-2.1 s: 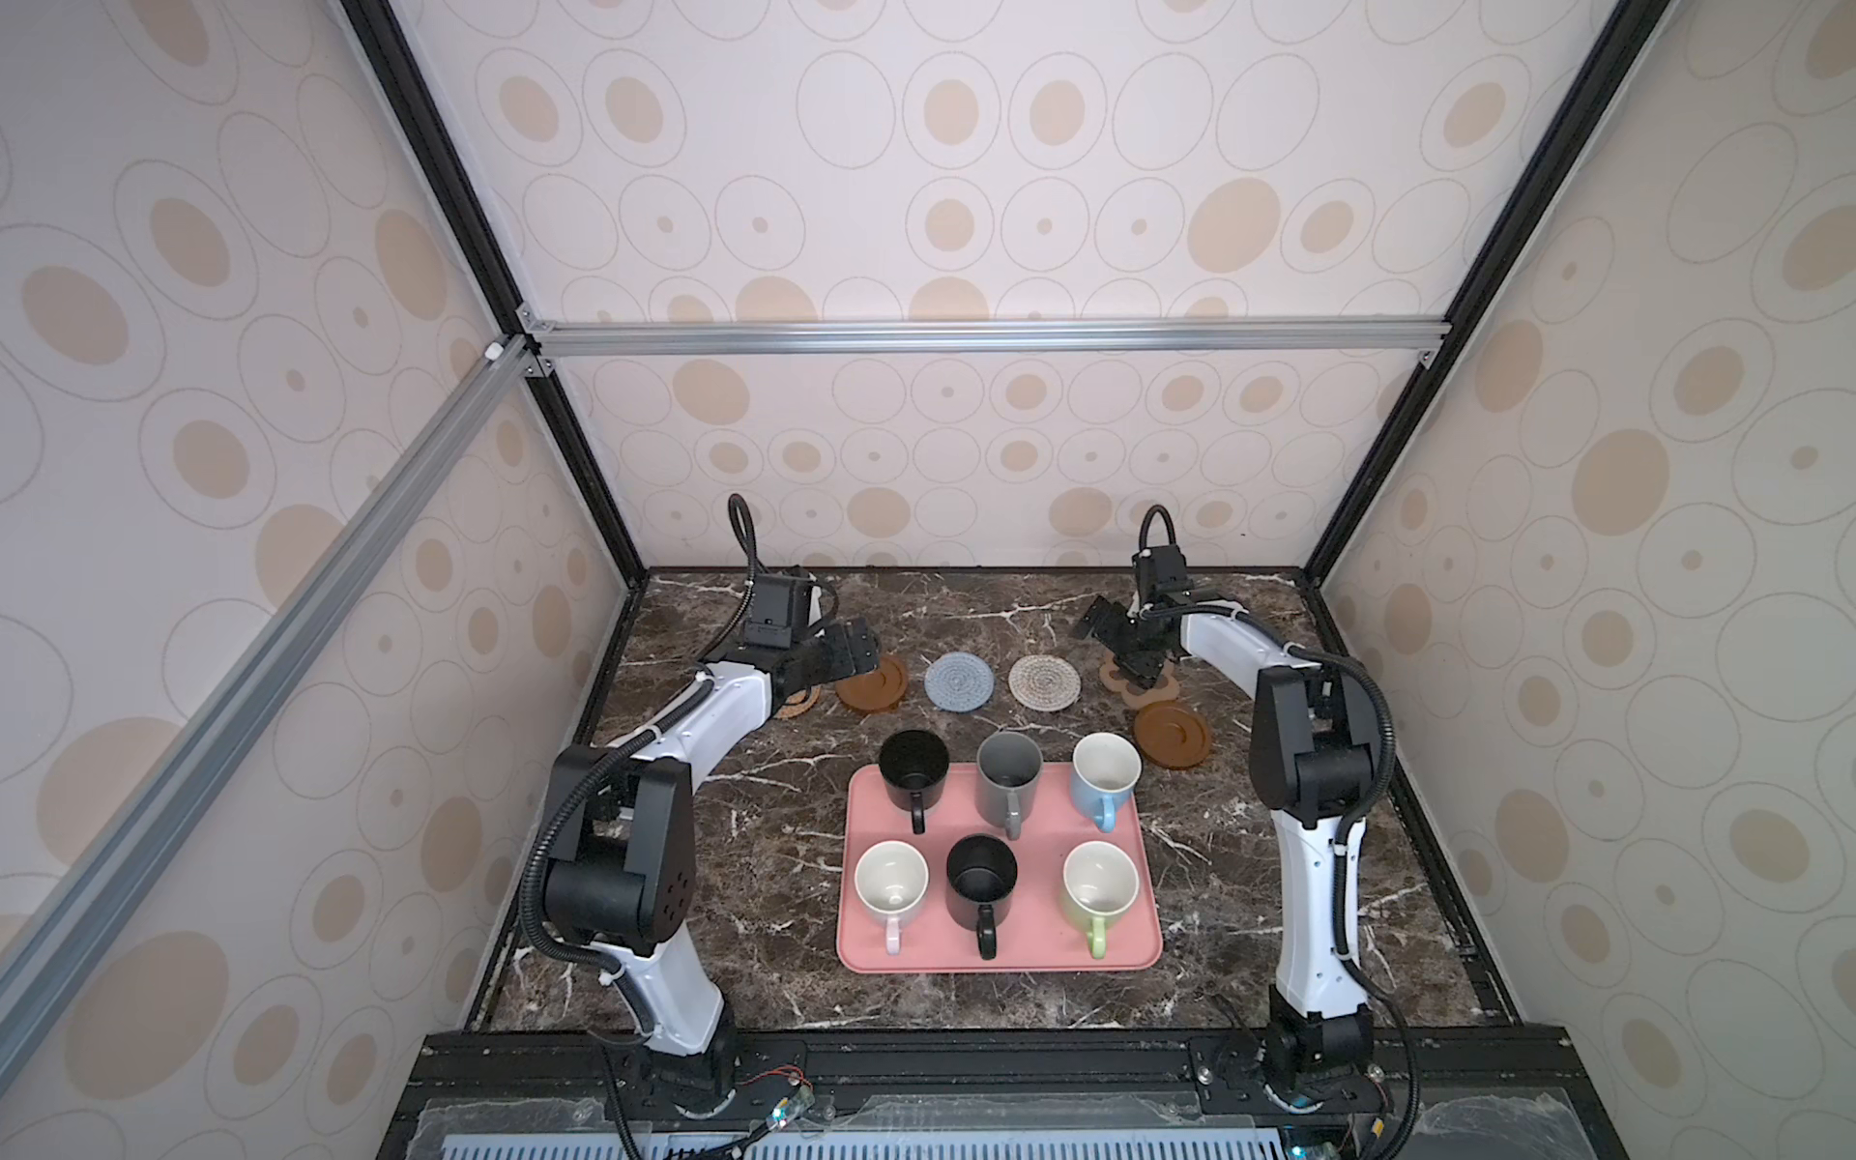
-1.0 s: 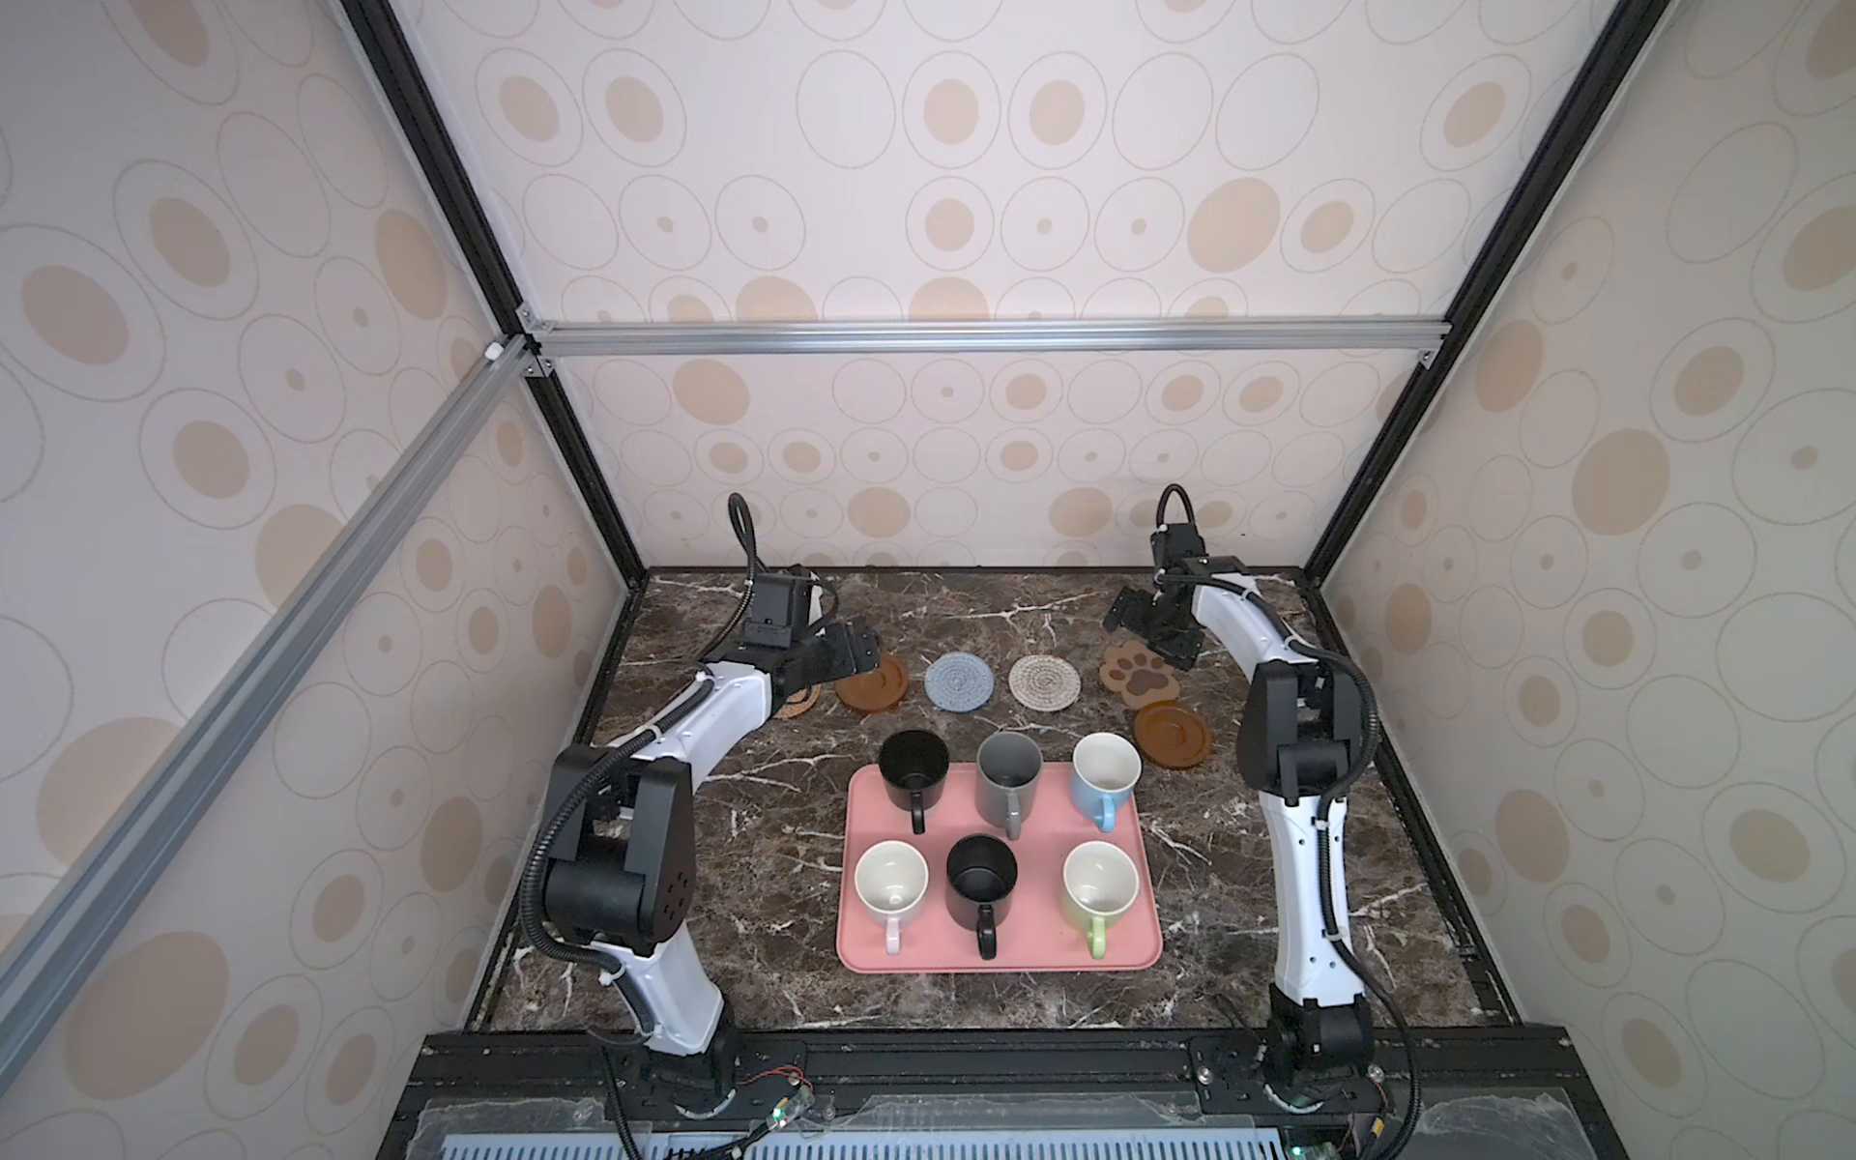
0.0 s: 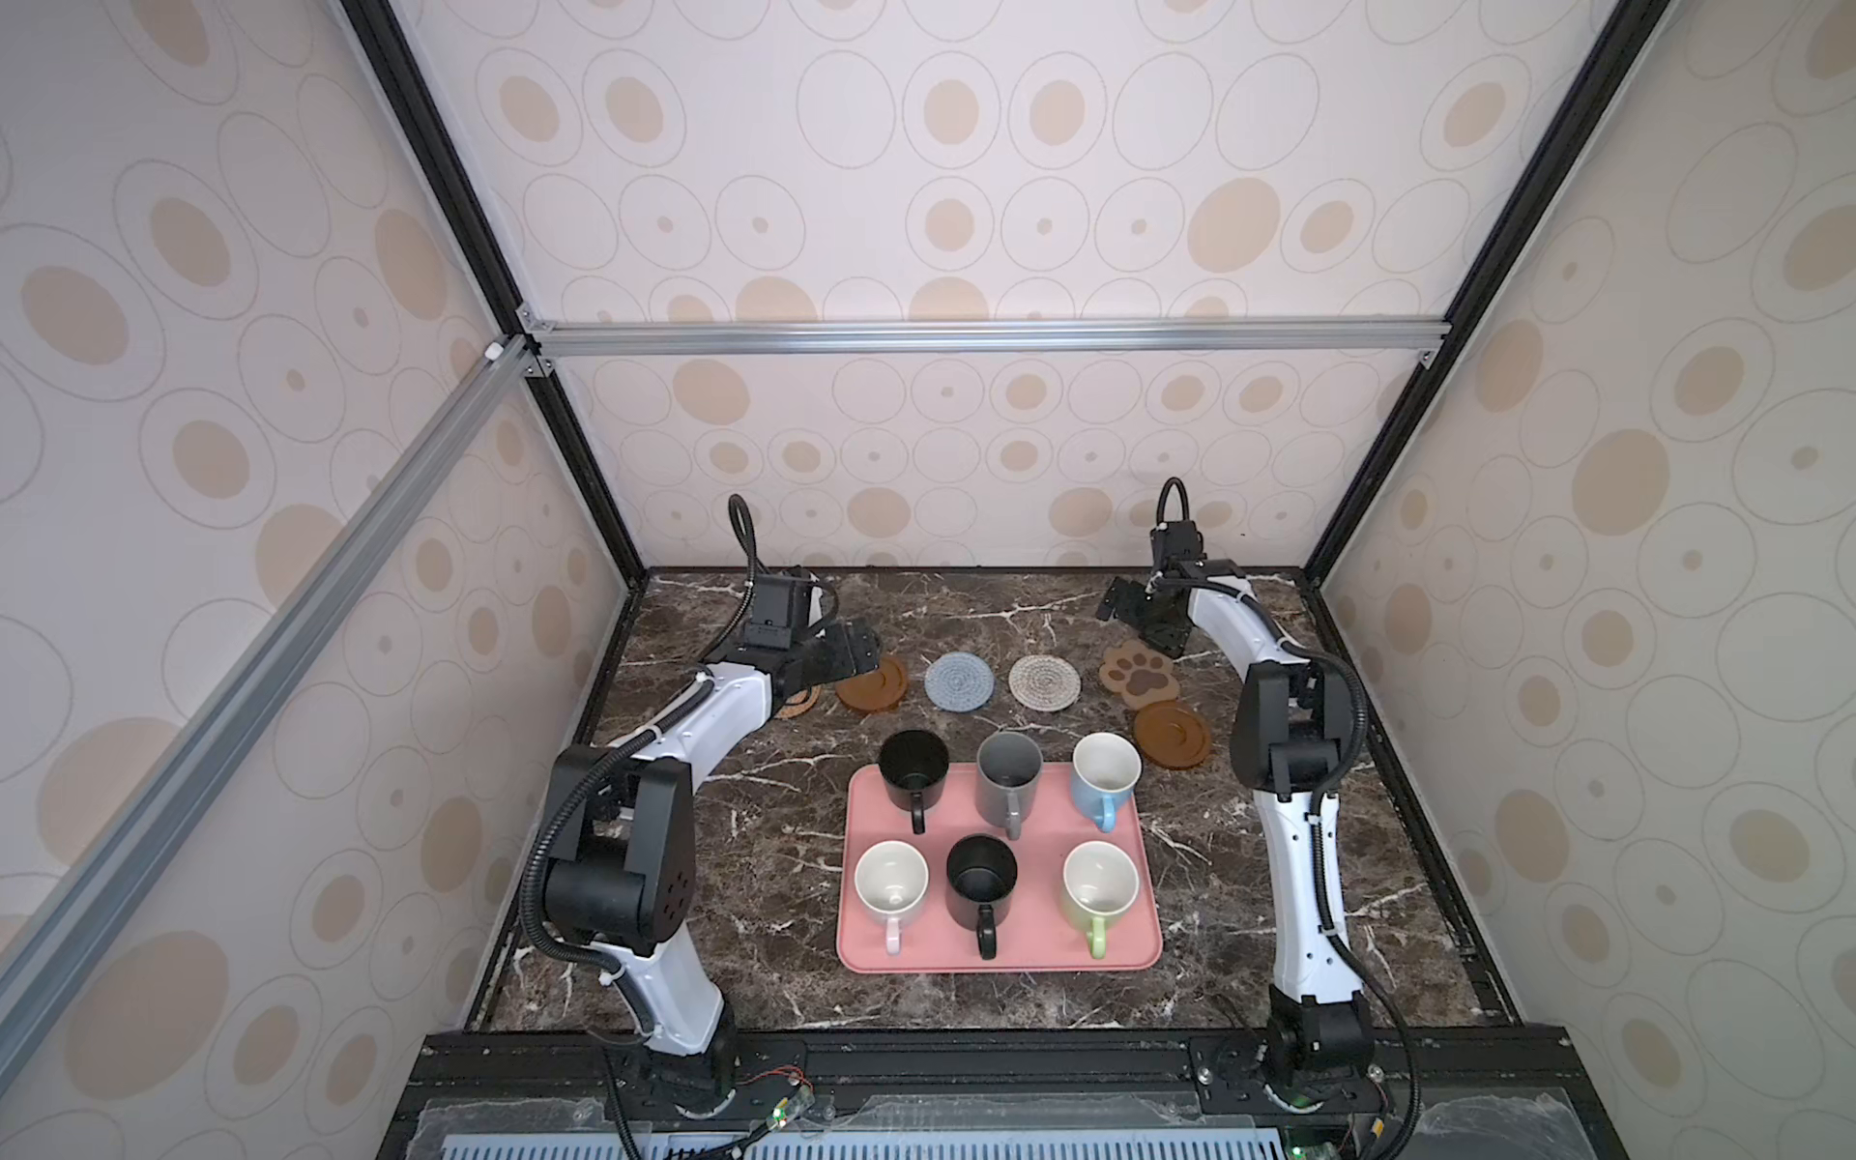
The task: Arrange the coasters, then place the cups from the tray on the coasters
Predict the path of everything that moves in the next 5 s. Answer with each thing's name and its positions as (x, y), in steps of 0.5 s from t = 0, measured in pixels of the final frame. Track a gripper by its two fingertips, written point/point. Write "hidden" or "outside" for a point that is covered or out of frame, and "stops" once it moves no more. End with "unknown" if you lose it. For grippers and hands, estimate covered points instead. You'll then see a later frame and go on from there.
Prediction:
round brown wooden coaster: (1169, 737) (1170, 740) (1172, 743) (1172, 744) (1172, 746) (1177, 749) (1189, 747) (1212, 736) (1230, 721) (1227, 694) (1223, 686)
right gripper: (1099, 609)/(1148, 647) (1101, 614)/(1148, 652) (1104, 623)/(1151, 662) (1114, 652)/(1166, 694) (1123, 679)/(1178, 722) (1128, 693)/(1183, 735) (1138, 696)/(1194, 738) (1157, 681)/(1212, 726) (1172, 661)/(1226, 709) (1173, 630)/(1223, 684) (1170, 623)/(1221, 677)

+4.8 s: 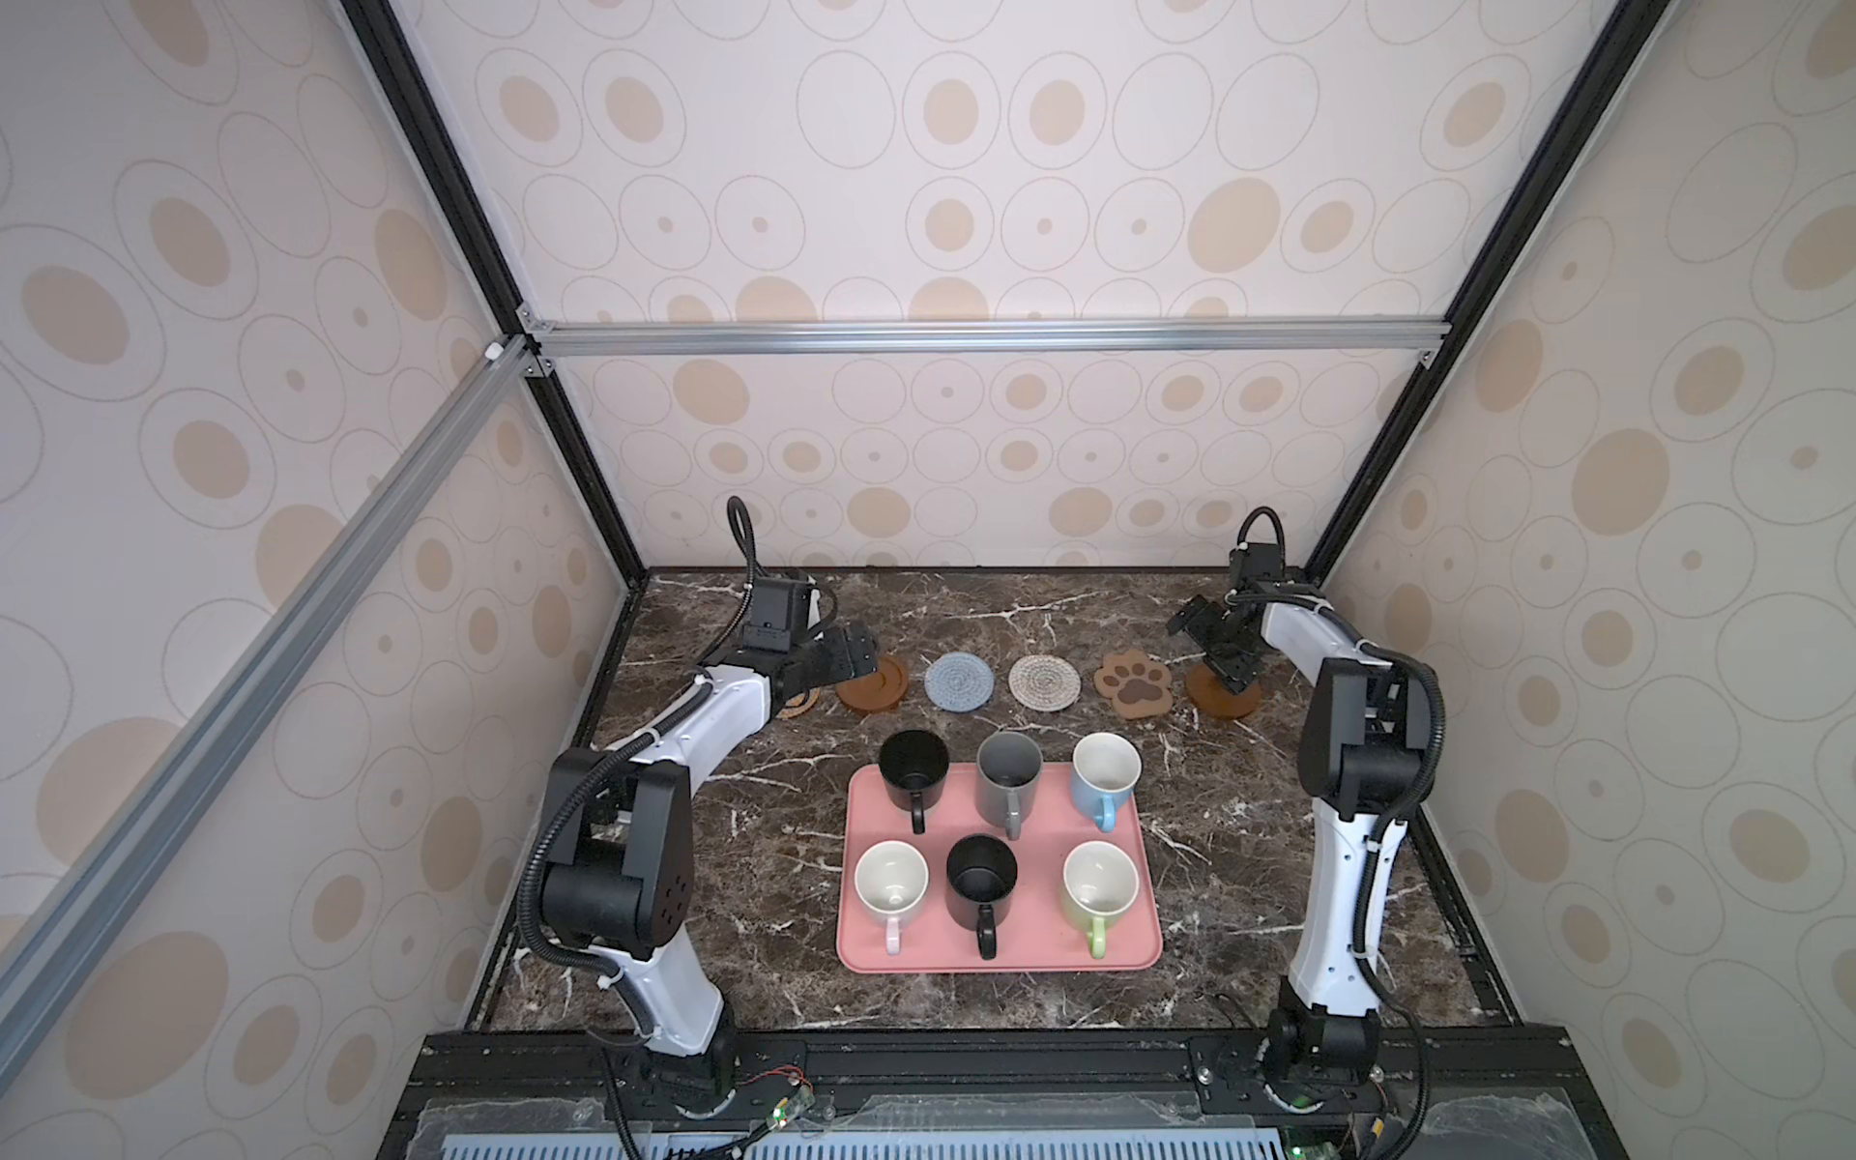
left gripper: (879, 644)/(867, 670) (876, 644)/(867, 670) (872, 651)/(863, 678) (862, 646)/(856, 676) (847, 650)/(845, 682) (840, 688)/(842, 720) (853, 715)/(854, 750) (867, 737)/(867, 774) (866, 746)/(866, 784) (873, 735)/(873, 773) (872, 721)/(872, 760)
right gripper: (1172, 623)/(1221, 679) (1169, 623)/(1221, 676) (1175, 615)/(1227, 668) (1170, 612)/(1225, 661) (1143, 638)/(1201, 677) (1121, 667)/(1179, 695) (1105, 705)/(1159, 728) (1092, 745)/(1141, 764) (1083, 784)/(1133, 794) (1077, 799)/(1130, 804) (1074, 804)/(1125, 807)

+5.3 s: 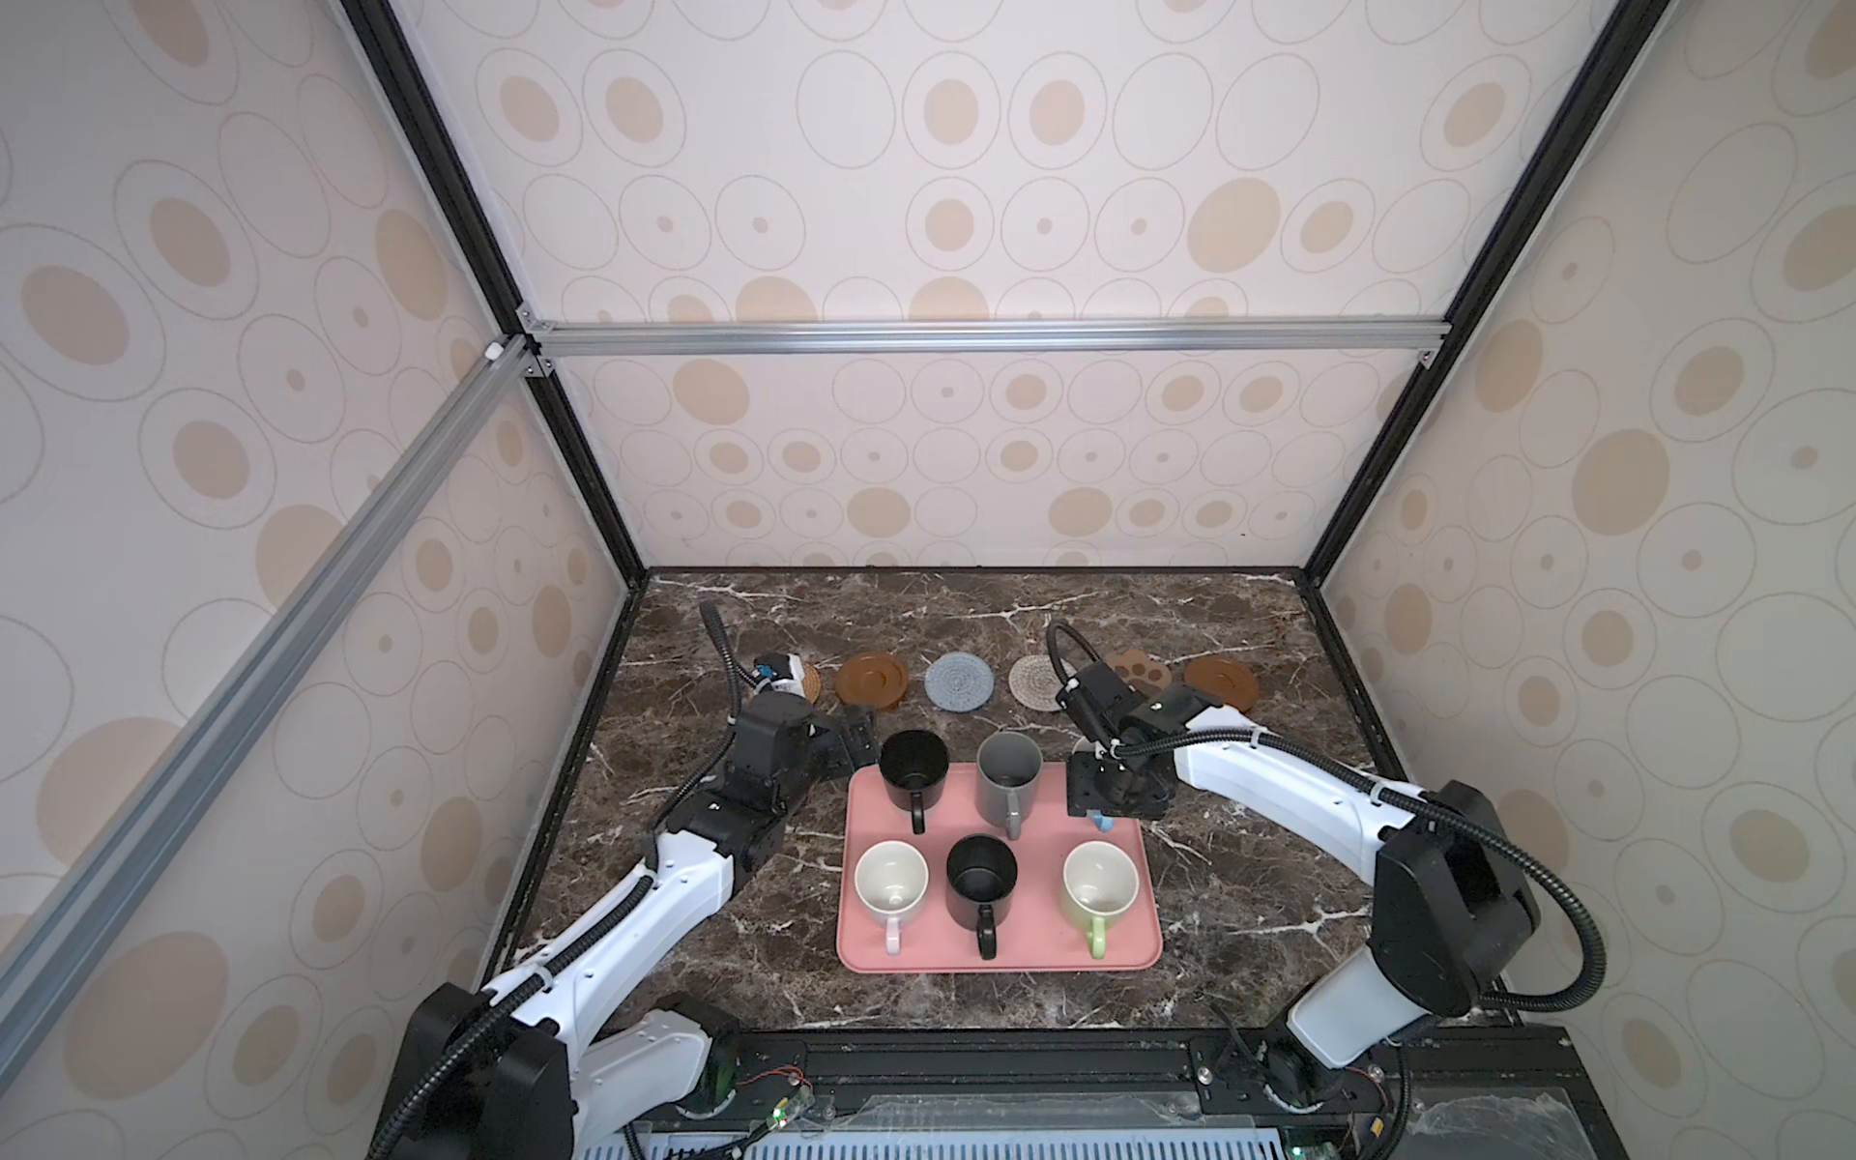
light blue mug: (1105, 777) (1105, 777) (1105, 777) (1105, 775) (1108, 765) (1110, 755) (1126, 733) (1153, 702) (1180, 671) (1209, 648) (1223, 642)
right gripper: (1076, 806)/(1125, 809) (1090, 813)/(1118, 813) (1099, 815)/(1114, 815) (1100, 813)/(1114, 813) (1102, 806)/(1116, 806) (1104, 798)/(1118, 798) (1122, 776)/(1137, 776) (1151, 746)/(1166, 746) (1182, 716)/(1197, 716) (1214, 691)/(1228, 690) (1234, 682)/(1249, 679)

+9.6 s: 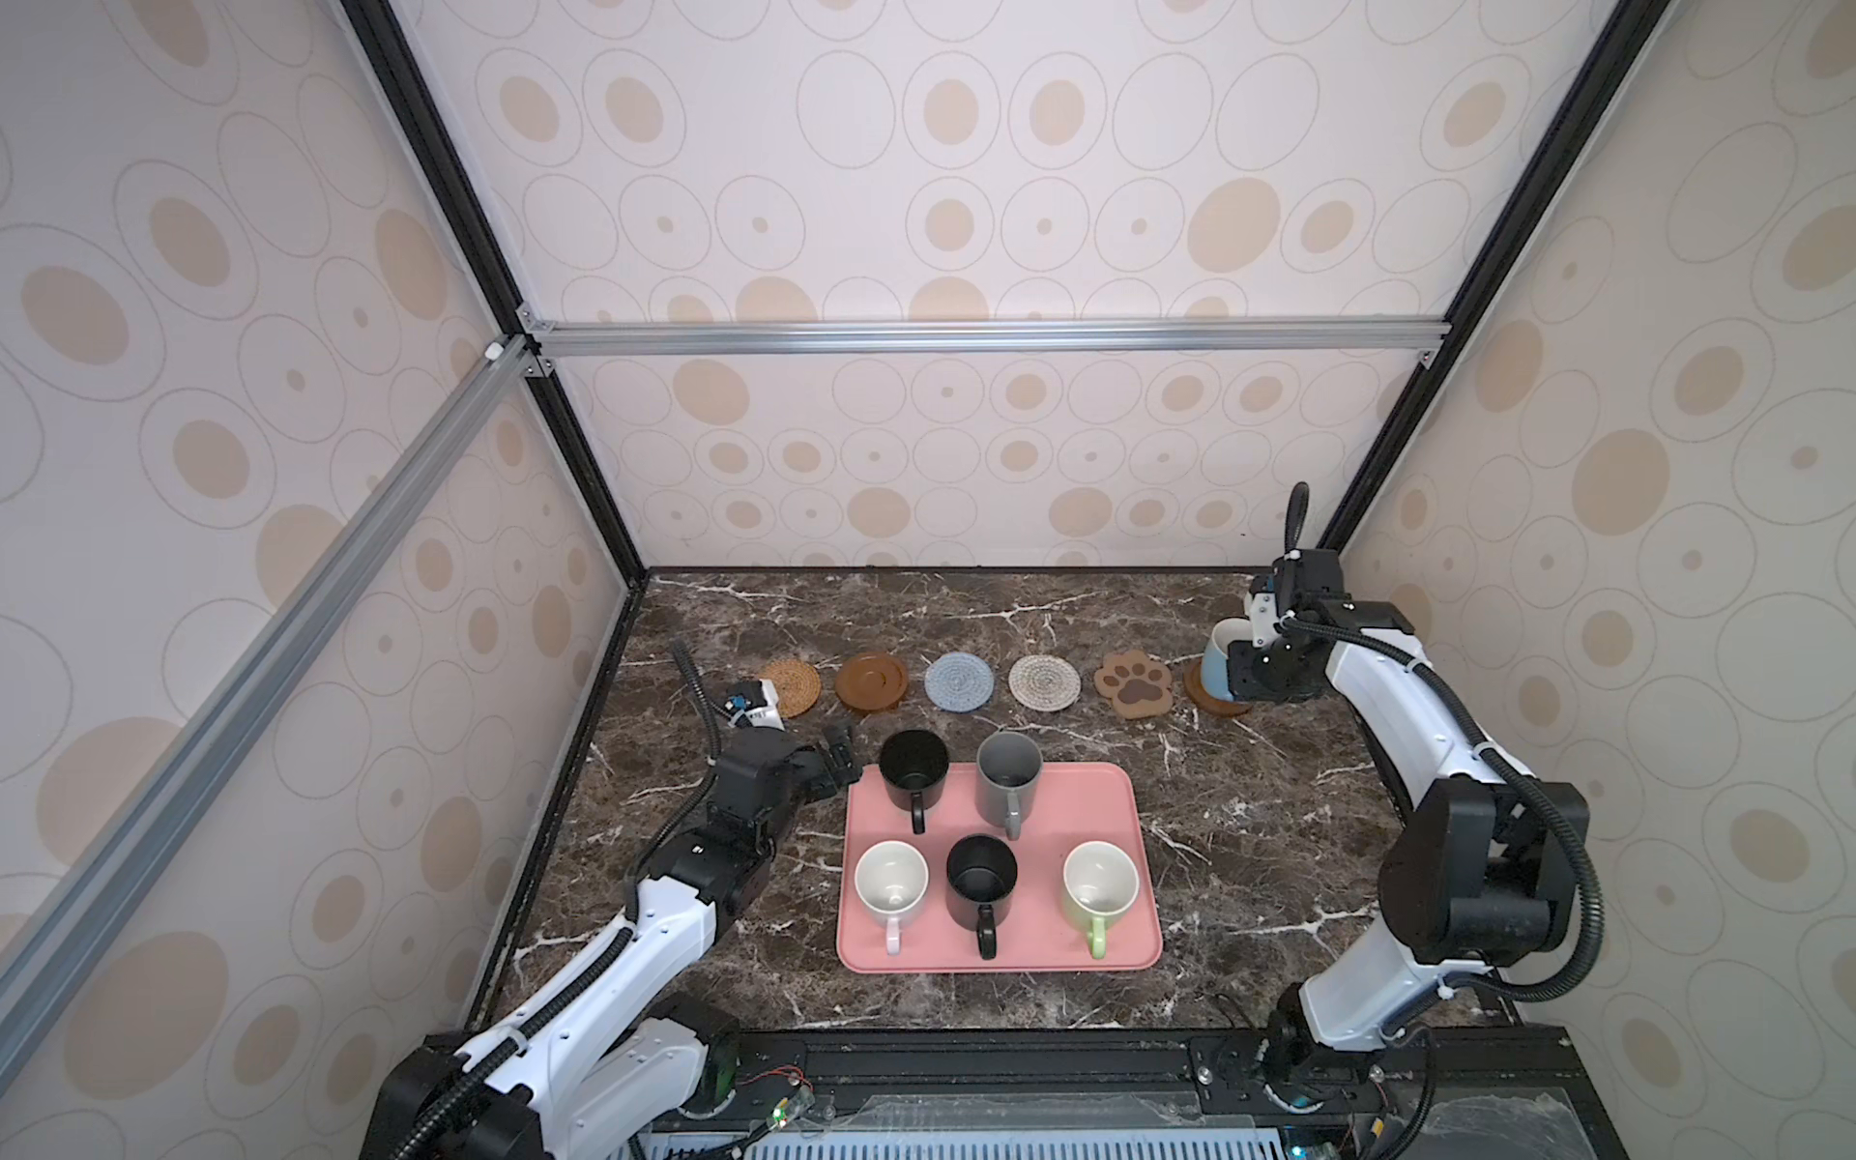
right gripper: (1235, 690)/(1276, 687) (1186, 702)/(1227, 702) (1114, 733)/(1155, 735) (1056, 766)/(1093, 769) (1014, 799)/(1050, 800) (995, 816)/(1030, 816) (995, 820)/(1030, 820) (995, 823)/(1027, 823) (1002, 824)/(1023, 824) stops

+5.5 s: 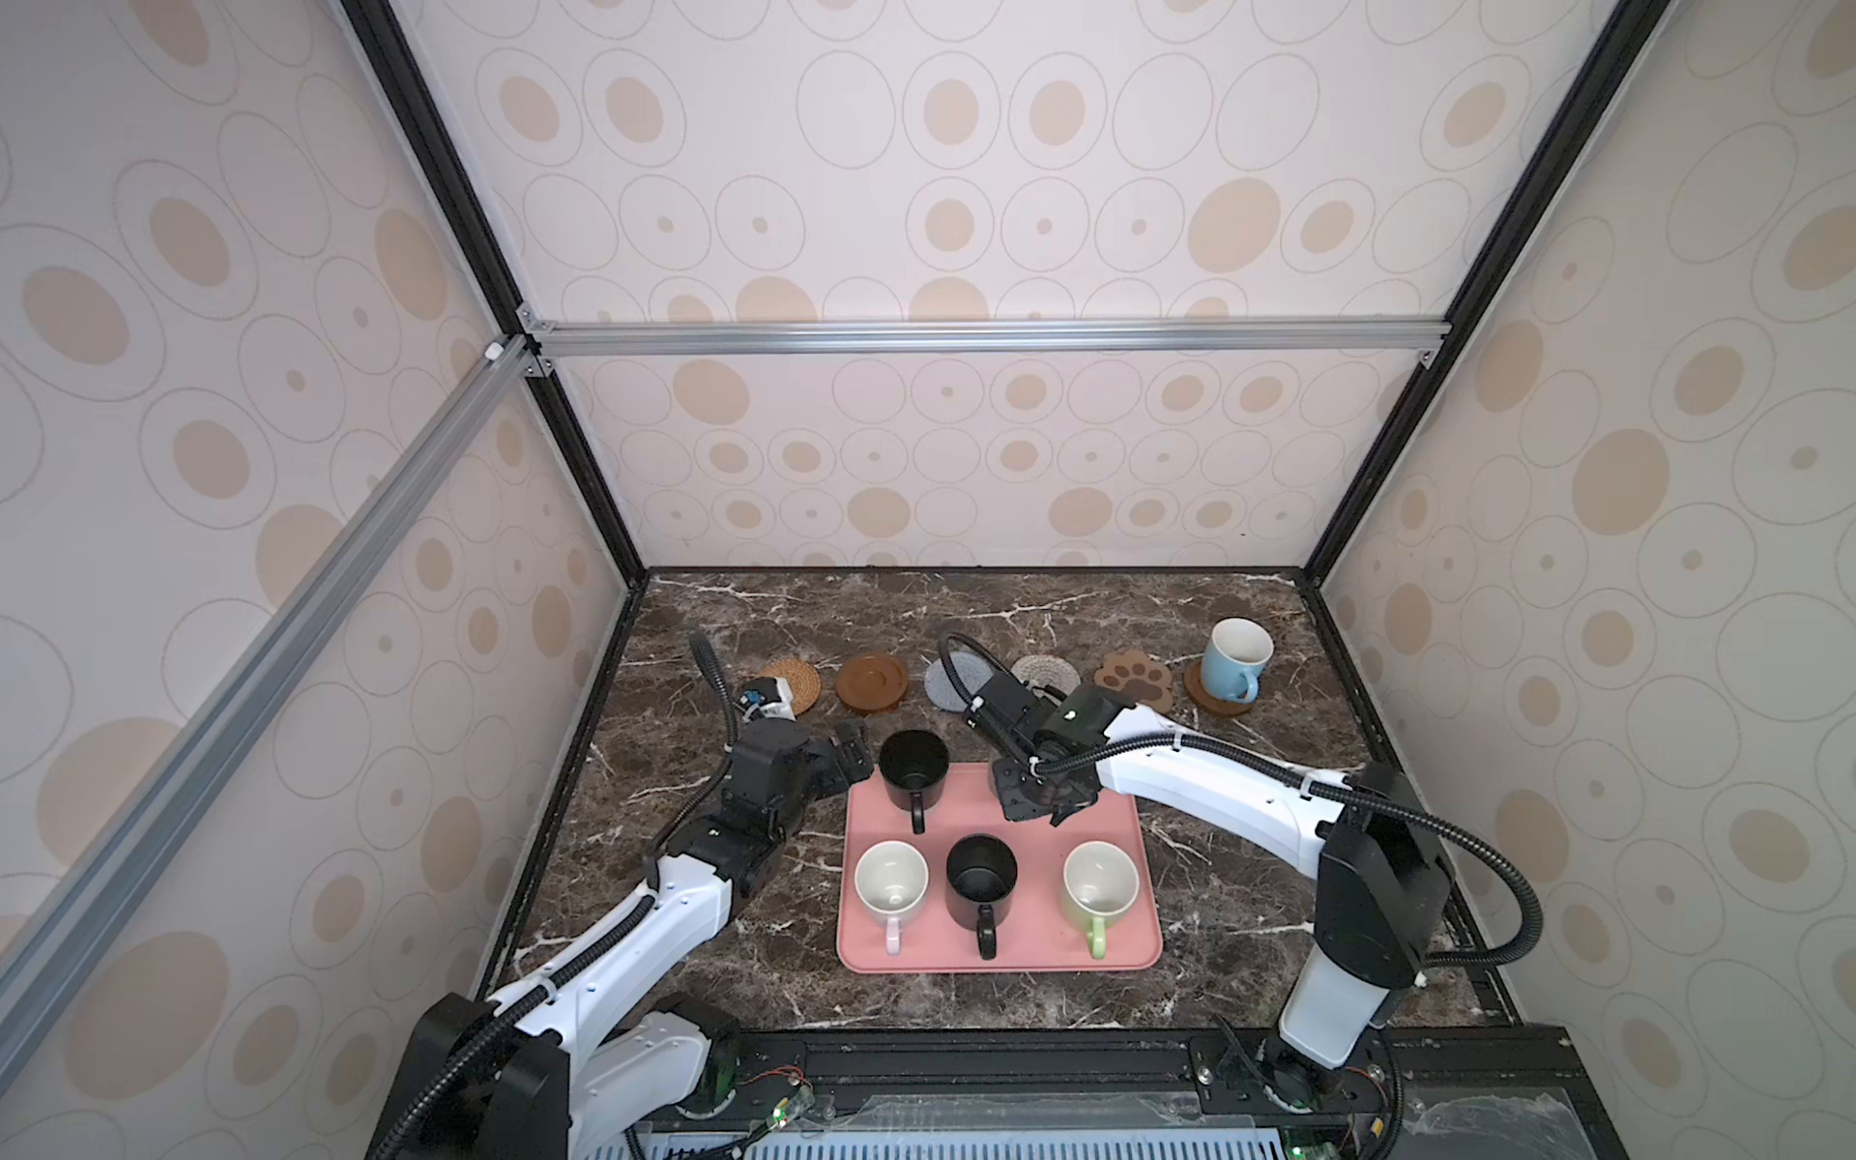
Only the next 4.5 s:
gray mug: (1021, 760) (1046, 739) (1068, 723) (1086, 711) (1105, 699) (1122, 684) (1137, 673) stops
right gripper: (1018, 809)/(1032, 809) (1043, 788)/(1058, 788) (1065, 773)/(1080, 773) (1083, 760)/(1098, 760) (1102, 745)/(1117, 745) (1122, 728)/(1137, 728) (1140, 713)/(1154, 713) (1147, 704)/(1162, 704) stops

